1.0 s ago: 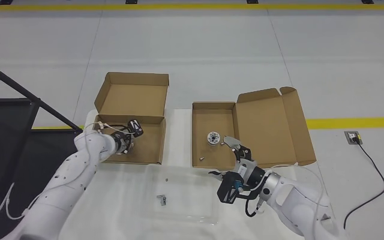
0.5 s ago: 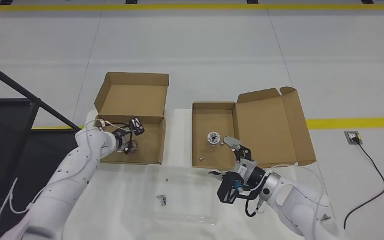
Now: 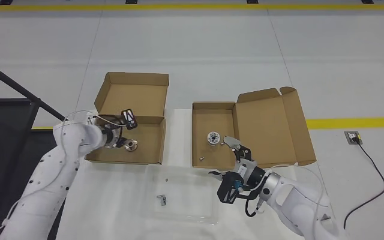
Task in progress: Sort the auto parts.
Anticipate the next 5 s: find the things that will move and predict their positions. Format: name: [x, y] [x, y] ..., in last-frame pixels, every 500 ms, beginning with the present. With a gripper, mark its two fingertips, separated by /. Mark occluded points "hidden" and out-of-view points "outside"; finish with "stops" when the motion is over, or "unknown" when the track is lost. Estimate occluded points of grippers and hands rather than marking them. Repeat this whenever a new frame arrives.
robot's left gripper: [122, 122]/[132, 144] [135, 134]/[141, 163] [146, 167]/[140, 201] [150, 176]/[143, 201] [158, 180]/[151, 204] [165, 184]/[156, 207] [167, 186]/[158, 207] [167, 189]/[161, 203] [169, 188]/[167, 194] [167, 165]/[166, 171] [155, 142]/[155, 149]

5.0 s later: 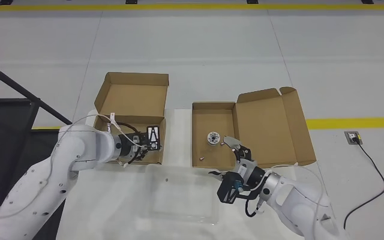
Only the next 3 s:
robot's left gripper: [155, 142]/[155, 149] [155, 143]/[156, 149] [142, 130]/[143, 136] [134, 129]/[136, 134] [132, 140]/[133, 144] [140, 141]/[141, 145] [142, 136]/[145, 150]

